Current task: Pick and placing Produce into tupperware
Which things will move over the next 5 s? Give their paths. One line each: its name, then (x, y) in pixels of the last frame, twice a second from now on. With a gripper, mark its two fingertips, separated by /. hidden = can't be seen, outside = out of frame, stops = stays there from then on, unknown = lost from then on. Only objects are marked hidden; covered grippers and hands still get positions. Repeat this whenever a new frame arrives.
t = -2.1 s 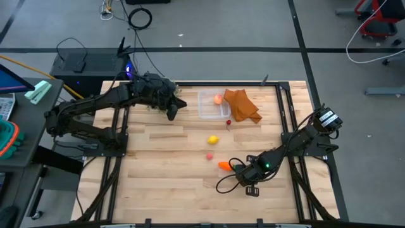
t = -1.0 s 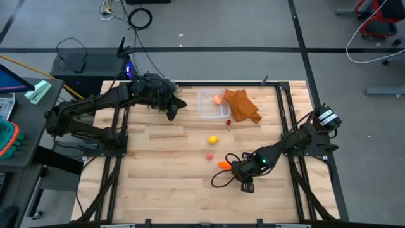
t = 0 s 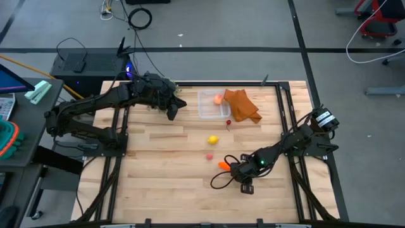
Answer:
robot's right gripper: (240, 182)/(240, 178) (242, 180)/(242, 177) (239, 170)/(239, 167) (225, 139)/(226, 137) (214, 112)/(216, 110) (215, 108)/(217, 106) (217, 111)/(219, 110) stops

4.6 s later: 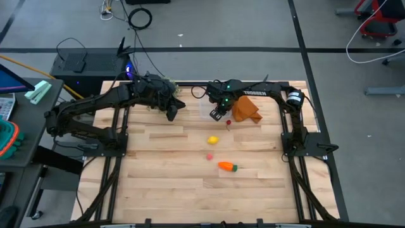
robot's right gripper: (221, 113)/(223, 111) (219, 112)/(221, 109) (225, 103)/(228, 100) (238, 114)/(241, 111) (235, 132)/(238, 128) (231, 128)/(238, 121) (228, 128)/(235, 122) (224, 128)/(232, 121) stops

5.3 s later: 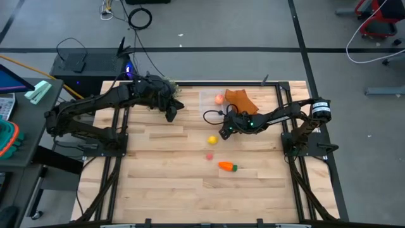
robot's right gripper: (223, 126)/(230, 120) (224, 125)/(229, 121) (225, 124)/(228, 122) (224, 124)/(226, 122) (217, 132)/(219, 130) (211, 116)/(212, 114) (218, 100)/(220, 99) (214, 103)/(216, 102) (217, 105)/(219, 103) (218, 109)/(220, 108) (219, 109)/(221, 107)

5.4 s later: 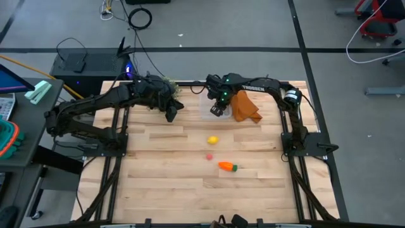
robot's right gripper: (220, 109)/(222, 107) (221, 110)/(223, 106) (219, 105)/(222, 102) (232, 111)/(234, 108) (248, 141)/(250, 138) (240, 163)/(242, 156) (236, 172)/(235, 161) (230, 172)/(231, 162) (228, 173)/(229, 163) stops

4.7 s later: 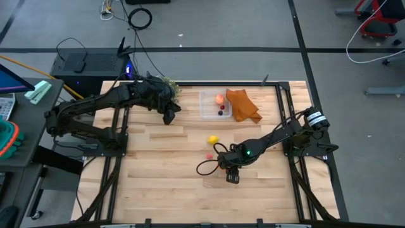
orange toy carrot: (228, 167) (228, 167) (225, 152) (221, 137) (218, 122) (217, 105) (215, 98) (212, 97) (213, 101) (213, 105) (214, 105)
robot's right gripper: (227, 172)/(228, 165) (227, 171)/(228, 165) (228, 170)/(229, 164) (221, 156)/(222, 150) (217, 127)/(219, 121) (216, 104)/(219, 99) (214, 103)/(217, 99) (210, 100)/(214, 97) (211, 104)/(216, 103) (211, 108)/(216, 107) (212, 108)/(217, 107)

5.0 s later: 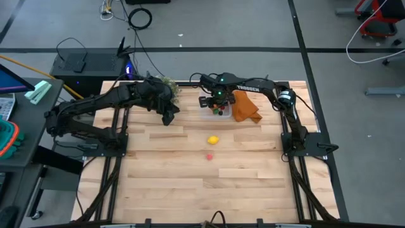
robot's right gripper: (212, 108)/(217, 107) (212, 107)/(217, 107) (212, 107)/(217, 107) (211, 109)/(216, 109) (210, 111)/(216, 110) (210, 108)/(216, 107) (209, 106)/(214, 102) (218, 130)/(220, 123) (215, 144)/(214, 135) (213, 146)/(212, 137) (213, 149)/(212, 140)

